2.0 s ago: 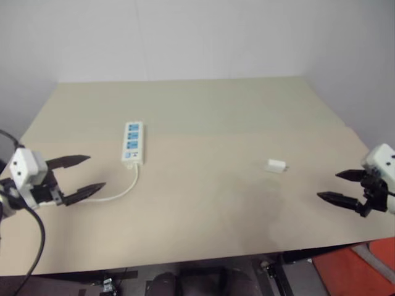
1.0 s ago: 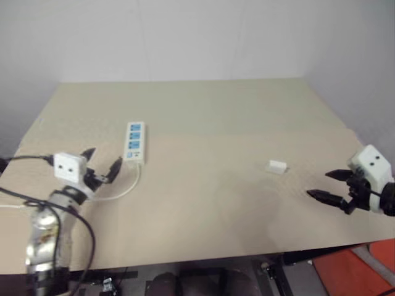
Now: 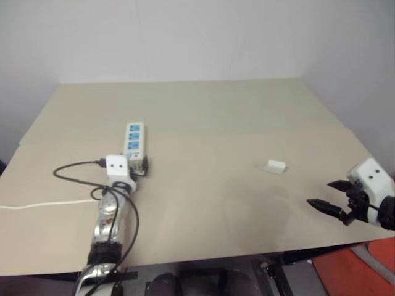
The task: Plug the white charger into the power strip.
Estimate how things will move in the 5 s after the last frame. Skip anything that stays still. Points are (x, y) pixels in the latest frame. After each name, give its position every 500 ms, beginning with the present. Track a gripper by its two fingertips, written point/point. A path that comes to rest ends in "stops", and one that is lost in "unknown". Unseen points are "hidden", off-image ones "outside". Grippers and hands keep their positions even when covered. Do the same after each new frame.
white power strip with blue sockets: (134, 143) (149, 145) (169, 154) (181, 163) (181, 163) (181, 163) (181, 163) (182, 164) (184, 165) (190, 171) (197, 176)
left gripper: (121, 155)/(146, 155) (134, 154)/(151, 159) (150, 157)/(165, 170) (162, 161)/(174, 181) (155, 160)/(168, 179) (160, 162)/(172, 181) (161, 162)/(173, 179) (161, 162)/(173, 179) (163, 164)/(174, 179) (169, 167)/(178, 185) (175, 171)/(182, 191)
right gripper: (307, 200)/(327, 184) (307, 199)/(328, 184) (305, 199)/(327, 184) (302, 202)/(324, 186) (302, 199)/(324, 184) (302, 202)/(323, 187) (293, 200)/(312, 181) (294, 200)/(313, 181) (293, 199)/(312, 180) (282, 186)/(293, 166) (271, 174)/(274, 153)

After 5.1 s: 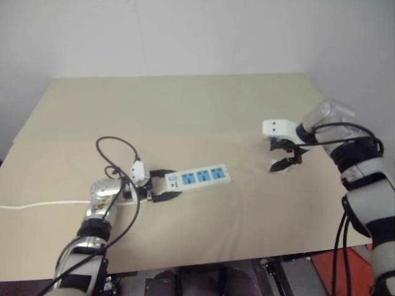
white power strip with blue sockets: (198, 178) (197, 180) (197, 180) (196, 180) (196, 183) (199, 195) (200, 197) stops
white charger: (276, 166) (275, 165) (273, 165) (272, 164) (256, 161) (198, 160) (178, 176) (181, 186) (183, 185) (186, 185) (187, 186)
left gripper: (177, 171)/(183, 192) (177, 174)/(182, 195) (176, 174)/(182, 195) (175, 175)/(181, 195) (175, 177)/(181, 198) (177, 185)/(180, 208) stops
right gripper: (269, 171)/(270, 150) (267, 176)/(269, 156) (266, 174)/(269, 156) (263, 168)/(267, 157) (248, 165)/(251, 153) (195, 162)/(197, 150) (173, 177)/(178, 165) (177, 186)/(181, 175) (179, 186)/(183, 175) (182, 187)/(185, 176) (184, 187)/(187, 177)

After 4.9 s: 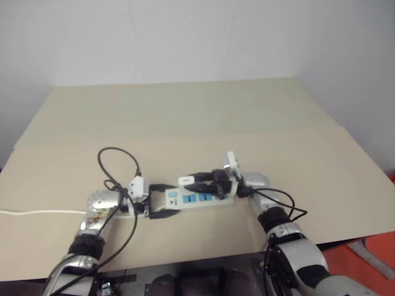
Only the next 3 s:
left gripper: (178, 187)/(181, 210) (178, 188)/(181, 211) (177, 188)/(181, 211) (178, 188)/(182, 212) (180, 187)/(183, 215) (159, 182)/(161, 211) (122, 178)/(124, 207)
right gripper: (183, 187)/(186, 176) (185, 188)/(187, 178) (186, 190)/(187, 178) (195, 194)/(193, 176) (215, 195)/(211, 171) (249, 198)/(249, 173) (291, 204)/(296, 181)

